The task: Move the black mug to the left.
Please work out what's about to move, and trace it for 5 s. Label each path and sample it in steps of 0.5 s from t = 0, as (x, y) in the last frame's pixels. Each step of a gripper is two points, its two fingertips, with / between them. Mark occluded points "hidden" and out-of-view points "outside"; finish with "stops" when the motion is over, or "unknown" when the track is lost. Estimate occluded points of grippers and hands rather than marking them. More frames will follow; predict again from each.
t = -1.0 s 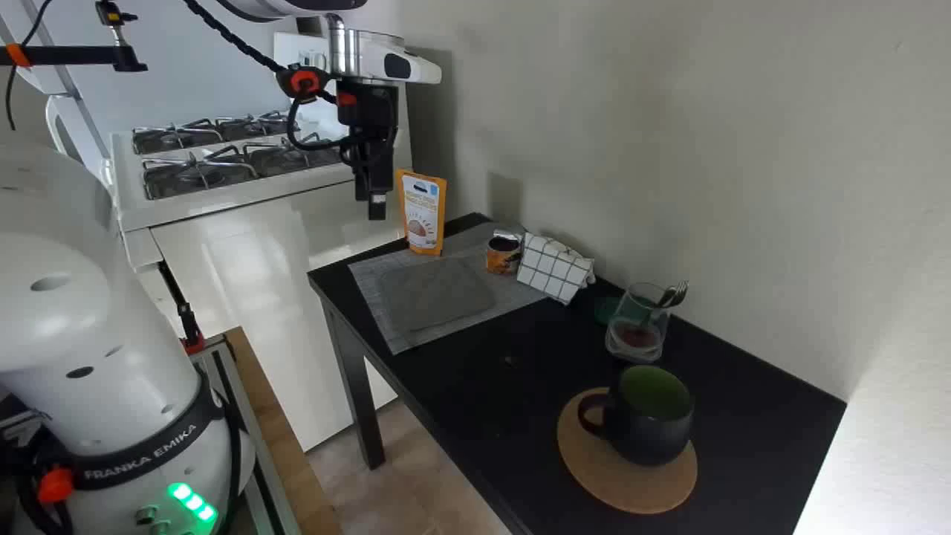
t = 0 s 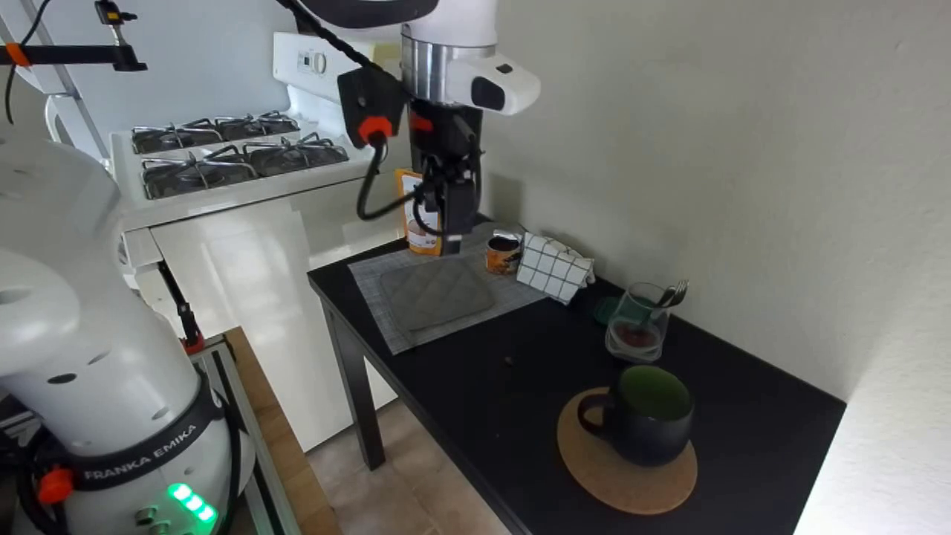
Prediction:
gripper: (450, 252)/(434, 215) (497, 310)/(492, 253) (500, 321)/(499, 267) (502, 379)/(510, 329) (512, 393)/(520, 340) (512, 393)/(520, 340) (518, 392)/(525, 339) (569, 415)/(555, 356) (625, 438)/(605, 374) (638, 435)/(621, 374) (636, 426)/(621, 366)

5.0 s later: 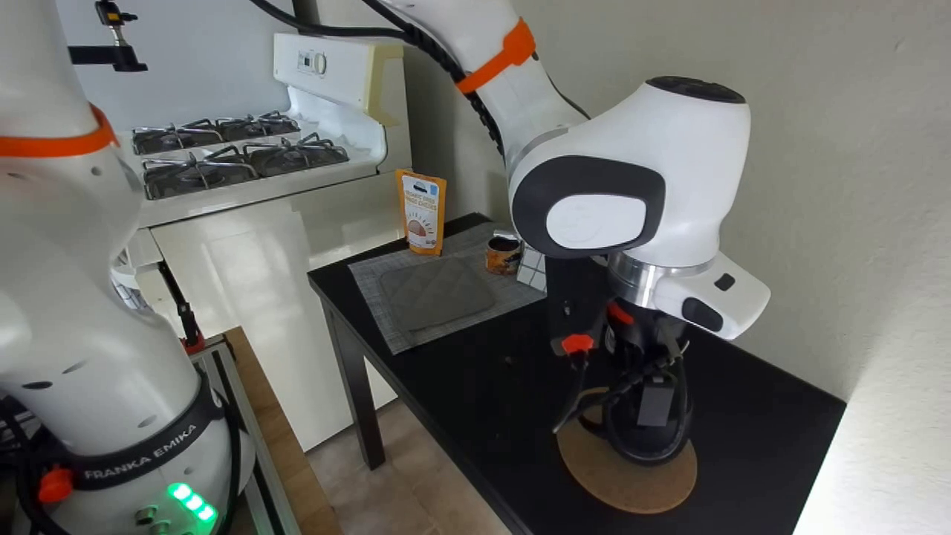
black mug with green interior: (643, 416) (643, 416) (643, 416) (644, 416) (645, 415) (635, 394) (562, 331) (538, 305) (534, 295) (542, 293) (549, 292)
gripper: (636, 426)/(621, 366) (620, 415)/(607, 357) (608, 414)/(601, 366) (601, 423)/(597, 385) (600, 413)/(598, 400) (595, 398)/(593, 385) (528, 338)/(526, 327) (496, 310)/(492, 299) (504, 296)/(500, 287) (516, 297)/(512, 290) (530, 303)/(526, 295)

